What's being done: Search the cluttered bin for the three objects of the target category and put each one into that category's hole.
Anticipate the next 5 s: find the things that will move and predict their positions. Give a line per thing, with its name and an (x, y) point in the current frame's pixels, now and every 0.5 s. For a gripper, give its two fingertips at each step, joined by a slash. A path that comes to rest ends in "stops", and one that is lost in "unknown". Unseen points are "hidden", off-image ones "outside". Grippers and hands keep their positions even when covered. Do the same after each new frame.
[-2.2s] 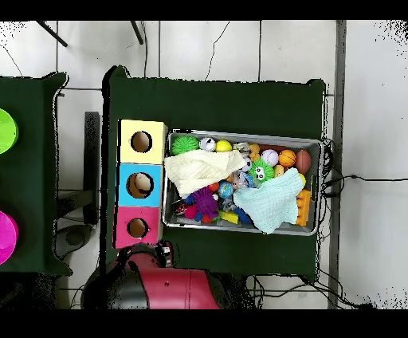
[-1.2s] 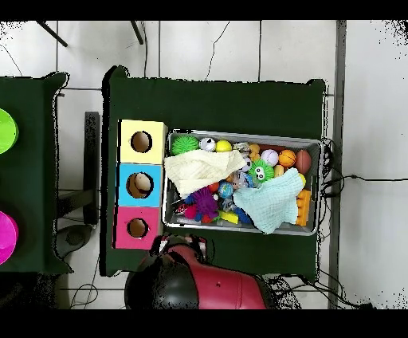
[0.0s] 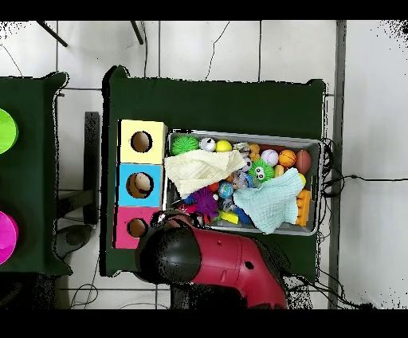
gripper: (174, 213)/(189, 213) (174, 209)/(189, 209) (168, 198)/(184, 197) (166, 186)/(181, 185) (160, 182)/(175, 181) (161, 179)/(176, 177) (181, 173)/(196, 174) (198, 168)/(212, 170) (199, 165)/(213, 167) (206, 159)/(220, 160) (217, 150)/(231, 151)

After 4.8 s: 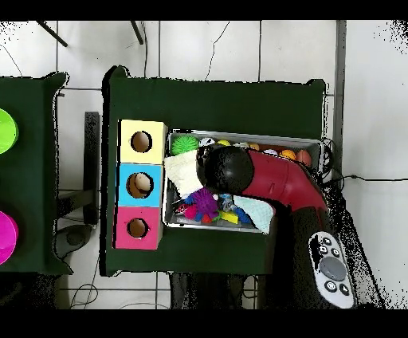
gripper: (213, 153)/(228, 154) (224, 145)/(237, 146) (227, 139)/(241, 140) (229, 135)/(243, 136) (230, 133)/(244, 135) (241, 130)/(254, 132) (243, 128)/(257, 129) (239, 125)/(253, 126) (241, 123)/(255, 124) (241, 122)/(255, 123) (249, 119)/(263, 120)

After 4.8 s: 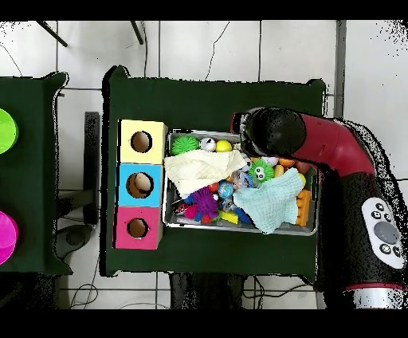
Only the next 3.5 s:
gripper: (244, 121)/(258, 122) (258, 118)/(271, 119) (262, 117)/(276, 119) (262, 117)/(276, 119) (258, 118)/(271, 118) (248, 119)/(261, 119) (244, 117)/(258, 117) (245, 116)/(258, 116)

